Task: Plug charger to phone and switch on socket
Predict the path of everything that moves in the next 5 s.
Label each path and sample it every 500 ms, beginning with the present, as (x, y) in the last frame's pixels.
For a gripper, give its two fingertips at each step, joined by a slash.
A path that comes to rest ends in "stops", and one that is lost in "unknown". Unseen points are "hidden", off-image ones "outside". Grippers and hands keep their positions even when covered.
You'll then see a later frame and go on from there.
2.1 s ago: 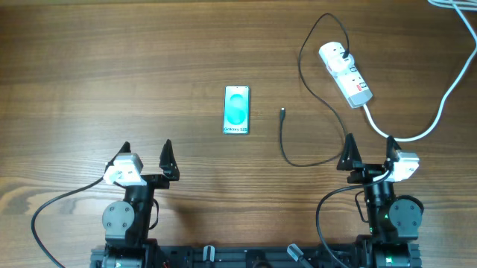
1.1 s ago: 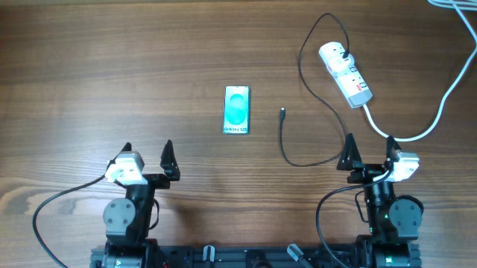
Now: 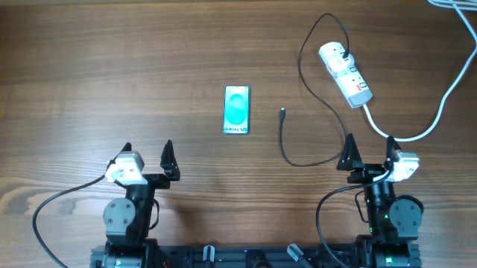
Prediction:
robot's left gripper: (131, 144)/(168, 142) (131, 144)/(168, 142) (135, 143)/(172, 142) (146, 127)/(180, 146) (178, 94)/(203, 95) (190, 79)/(228, 66) (218, 84)/(255, 79) (222, 94)/(256, 92) (223, 108)/(255, 108) (219, 109)/(252, 110) (226, 109)/(254, 110)

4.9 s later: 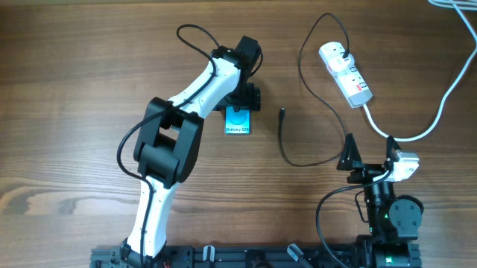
phone with turquoise screen: (238, 110) (239, 111) (240, 111) (239, 112) (236, 113) (239, 111) (248, 92) (245, 73) (242, 71) stops
robot's left gripper: (222, 109)/(253, 110) (230, 110)/(254, 111) (230, 112)/(254, 113) (230, 112)/(253, 114) (224, 116)/(247, 115) (230, 116)/(251, 110) (244, 100)/(256, 83) (245, 84)/(247, 61) (242, 82)/(243, 58) (238, 81)/(240, 55) (238, 81)/(240, 55)
robot's right gripper: (350, 135)/(387, 137) (350, 135)/(387, 137) (350, 135)/(387, 137) (350, 135)/(387, 137) (350, 135)/(387, 137) (350, 135)/(387, 137) (350, 135)/(387, 137) (354, 132)/(380, 138) (365, 126)/(382, 117) (322, 72)/(352, 79) (269, 105)/(312, 101)

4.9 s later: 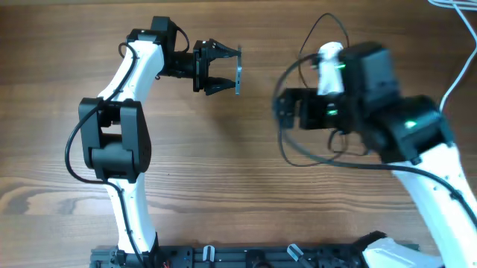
robot's left gripper: (238, 81)/(240, 55) (238, 81)/(240, 55) (238, 81)/(240, 55) (238, 82)/(240, 56) (238, 82)/(240, 56) (238, 83)/(240, 56) (238, 82)/(239, 56) (237, 82)/(238, 50) (236, 82)/(236, 47) (236, 74)/(236, 56) (237, 66)/(237, 64)
robot's right gripper: (277, 103)/(316, 102) (219, 85)/(262, 78) (223, 82)/(252, 82) (224, 75)/(247, 75) (227, 73)/(246, 74) (228, 75)/(243, 75) (234, 73)/(237, 73) (235, 71)/(236, 71) (246, 63)/(247, 63) (237, 73)/(238, 75) (232, 70)/(232, 71)

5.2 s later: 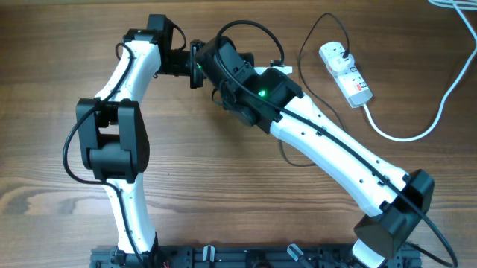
phone with turquoise screen: hidden hidden (222, 75) (210, 75) (203, 75) (201, 75) (201, 75) (201, 75) (204, 67) (210, 52) (219, 44)
black charger cable plug: hidden hidden (282, 114) (282, 114) hidden hidden hidden hidden hidden (254, 97) (250, 97)
robot's left gripper: (237, 66)/(237, 65) (236, 65)/(236, 64) (222, 68)/(222, 68) (206, 70)/(206, 70) (199, 70)/(199, 70) (198, 70)/(199, 70) (198, 70)/(199, 70) (198, 70)/(199, 69) (200, 64)/(201, 64) (215, 35)/(216, 35) (219, 33)/(219, 33)
robot's right gripper: (232, 70)/(232, 72) (231, 46)/(252, 78) (319, 54)/(360, 74) (287, 114)/(310, 117) (278, 121)/(295, 123) (278, 121)/(290, 122) (281, 121)/(291, 122) (284, 122)/(288, 122) (281, 123)/(281, 123) (263, 118)/(263, 118) (244, 112)/(245, 112)

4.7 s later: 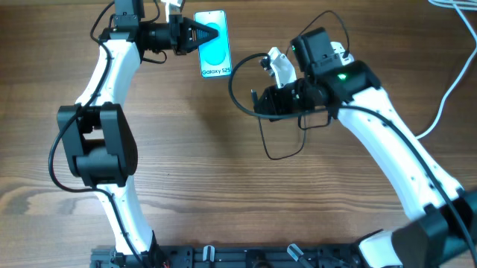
phone with turquoise screen: (213, 44) (224, 45) (236, 45) stops
black charger cable plug: (254, 97) (246, 96) (238, 96) (234, 92) (236, 88) stops
robot's left gripper: (217, 34)/(217, 34) (221, 33)/(221, 33) (240, 36)/(240, 36) stops
robot's right gripper: (256, 109)/(257, 108) (234, 114)/(235, 114) (239, 108)/(240, 108) (235, 103)/(235, 103) (238, 99)/(239, 99) stops

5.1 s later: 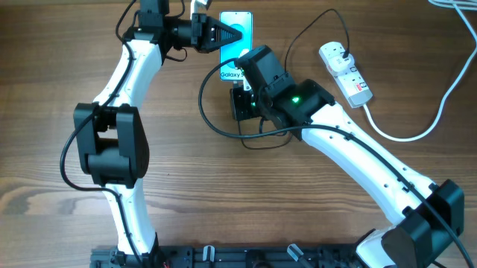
phone with turquoise screen: (236, 46) (236, 46) (236, 46) (236, 45) (237, 44) (235, 53) (239, 75) (244, 95) (243, 102) stops
black charger cable plug: (235, 86) (235, 86) (235, 86) hidden hidden (236, 96) (240, 111) (243, 128) (242, 133) stops
robot's left gripper: (241, 37)/(241, 36) (241, 37)/(241, 36) (241, 37)/(241, 36) (241, 36)/(241, 36) (241, 34)/(241, 34) (241, 39)/(241, 38) (239, 70)/(239, 70) (248, 89)/(248, 89) (247, 96)/(247, 96) (242, 98)/(246, 97) (238, 99)/(244, 97)
robot's right gripper: (237, 99)/(237, 99) (236, 98)/(237, 98) (237, 97)/(237, 97) (235, 95)/(236, 95) (232, 87)/(238, 85) (231, 99)/(263, 90) (271, 87)/(309, 89) (285, 88)/(323, 93) (281, 88)/(318, 94) stops

